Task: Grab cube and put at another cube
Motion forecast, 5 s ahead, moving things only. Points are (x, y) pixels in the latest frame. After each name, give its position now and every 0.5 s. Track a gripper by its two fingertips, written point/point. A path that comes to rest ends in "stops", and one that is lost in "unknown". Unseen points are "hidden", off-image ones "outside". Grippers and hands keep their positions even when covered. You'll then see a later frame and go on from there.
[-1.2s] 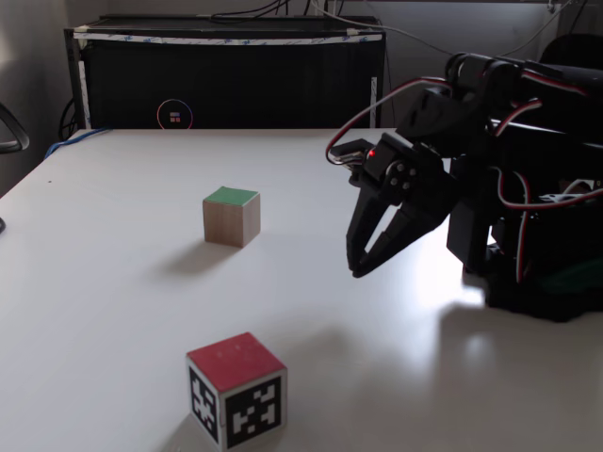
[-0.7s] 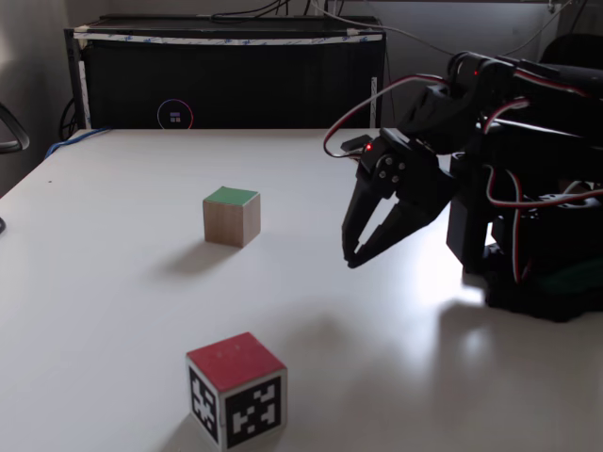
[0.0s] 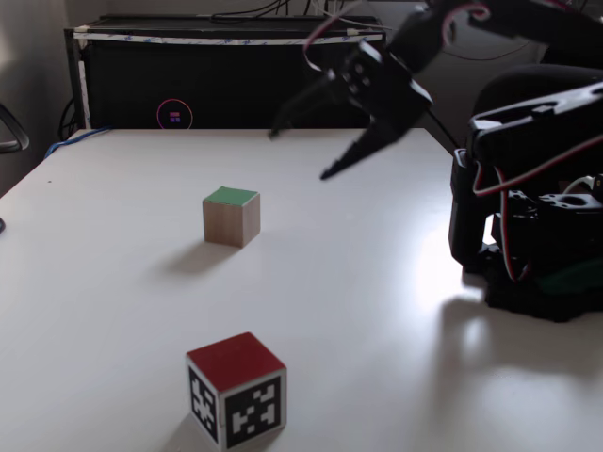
wooden cube with green top: (232, 217) (232, 217) (232, 217) (232, 217) (231, 216) (230, 215) (243, 213) (267, 209) (290, 205) (264, 260) (253, 291)
gripper: (319, 182)/(274, 149) (300, 151)/(237, 123) (284, 170)/(219, 156) (268, 194)/(204, 184) (255, 222)/(194, 215) (249, 234)/(210, 230) (242, 215)/(207, 206) (276, 192)/(226, 178) (315, 228)/(257, 224) (289, 284)/(225, 290) (278, 308)/(213, 318)

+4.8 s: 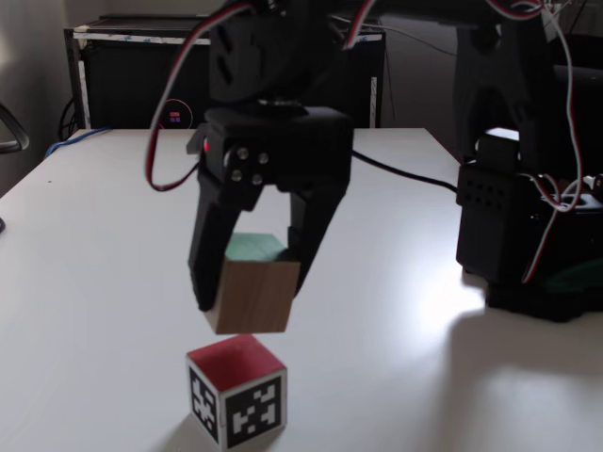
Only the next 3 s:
wooden cube with green top: (251, 282) (256, 303) (248, 312) (242, 322) stops
gripper: (281, 302)/(216, 311) (287, 321)/(221, 332) (279, 329)/(213, 342) (279, 332)/(173, 353) (371, 183)/(249, 166) (307, 126)/(249, 77) (345, 247)/(345, 247)

